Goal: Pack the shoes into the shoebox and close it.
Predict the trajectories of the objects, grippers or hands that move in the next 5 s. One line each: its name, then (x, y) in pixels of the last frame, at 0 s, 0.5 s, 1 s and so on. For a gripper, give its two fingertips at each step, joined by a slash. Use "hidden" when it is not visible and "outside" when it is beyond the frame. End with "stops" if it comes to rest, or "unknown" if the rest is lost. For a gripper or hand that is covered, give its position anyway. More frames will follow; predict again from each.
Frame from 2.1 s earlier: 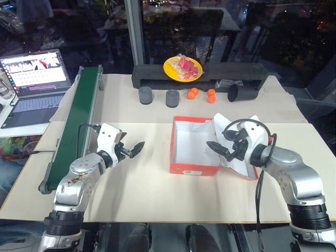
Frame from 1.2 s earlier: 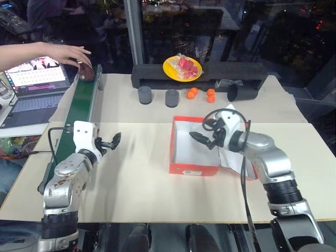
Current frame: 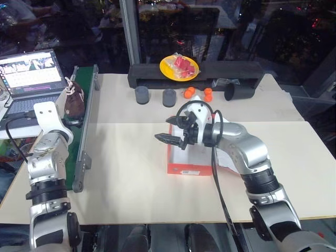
brown shoe with white laces: (75, 101) (72, 114) (76, 113) (118, 74) (181, 72) (196, 71) (201, 87) (208, 116) (214, 145) (212, 144) (212, 144)
brown shoe with white laces: hidden hidden hidden hidden hidden hidden hidden hidden hidden (54, 57) (81, 71)
red shoebox with hinged lid: (209, 145) (209, 145) (209, 145) (209, 145) (209, 145) (209, 145) (212, 146) (218, 148) (224, 149) stops
left gripper: (57, 114)/(83, 114) (58, 112)/(82, 114) (67, 106)/(84, 109) (107, 71)/(122, 75) (169, 73)/(181, 75) (186, 73)/(196, 74) (176, 72)/(188, 71) (160, 71)/(171, 68) (143, 70)/(155, 66) (131, 72)/(145, 69) (70, 109)/(97, 110)
right gripper: (154, 136)/(165, 120) (160, 132)/(172, 117) (167, 122)/(182, 109) (175, 96)/(187, 93) (188, 65)/(192, 75) (196, 62)/(199, 72) (199, 78)/(203, 83) (200, 104)/(205, 104) (200, 130)/(207, 125) (201, 112)/(203, 91) (165, 111)/(180, 97)

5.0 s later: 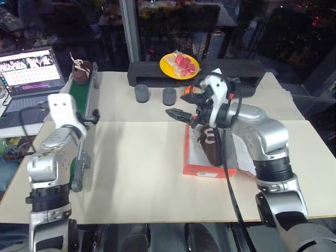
brown shoe with white laces: (81, 71) (80, 85) (75, 100) (72, 115) (106, 82) (146, 61) (177, 69) (189, 73) (189, 75) (194, 90) (206, 124)
left gripper: (70, 109)/(97, 110) (49, 121)/(75, 122) (55, 122)/(80, 124) (58, 124)/(81, 126) (90, 93)/(113, 96) (127, 76)/(152, 80) (157, 83)/(181, 89) (169, 86)/(192, 92) (168, 87)/(192, 94) (151, 89)/(175, 99) (124, 93)/(144, 103)
right gripper: (165, 111)/(180, 97) (158, 121)/(171, 107) (156, 130)/(169, 115) (159, 131)/(172, 116) (166, 99)/(175, 98) (182, 69)/(187, 78) (203, 54)/(203, 67) (206, 54)/(207, 66) (199, 65)/(203, 73) (203, 83)/(207, 85) (211, 113)/(215, 109)

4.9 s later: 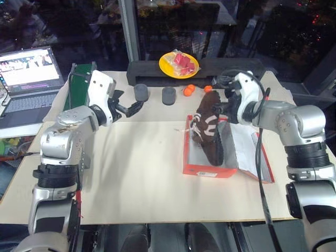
brown shoe with white laces: (212, 144) (216, 149) (219, 154) (219, 153) (221, 151) (225, 150) (227, 149) (227, 149) (227, 149) (227, 149) hidden
brown shoe with white laces: (206, 119) (205, 144) (206, 152) (207, 151) (206, 152) (207, 149) (209, 149) (209, 149) (209, 149) (209, 149) hidden
red shoebox with hinged lid: (224, 147) (228, 149) (230, 151) (230, 152) (232, 151) (234, 150) (237, 150) (237, 150) (237, 150) (234, 150) (225, 149)
left gripper: (123, 92)/(143, 102) (129, 95)/(149, 106) (130, 101)/(150, 110) (130, 102)/(150, 112) (131, 103)/(151, 113) (133, 103)/(153, 113) (160, 120)/(172, 138) (186, 121)/(191, 142) (184, 118)/(190, 139) (180, 115)/(186, 135) (177, 113)/(184, 134)
right gripper: (212, 108)/(216, 104) (206, 134)/(212, 129) (203, 144)/(209, 138) (200, 144)/(206, 139) (197, 147)/(206, 142) (198, 143)/(206, 133) (219, 135)/(227, 131) (288, 177)/(295, 176) (270, 184)/(275, 178) (256, 174)/(261, 169) (231, 157)/(237, 154)

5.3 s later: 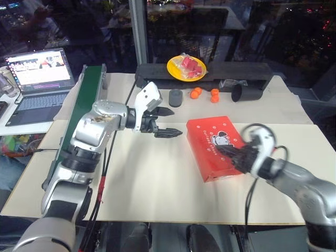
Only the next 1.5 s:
left gripper: (175, 113)/(183, 133) (169, 117)/(181, 135) (160, 124)/(175, 138) (148, 136)/(165, 146)
right gripper: (216, 147)/(223, 146) (220, 138)/(231, 133) (247, 146)/(256, 134) (271, 173)/(270, 155)

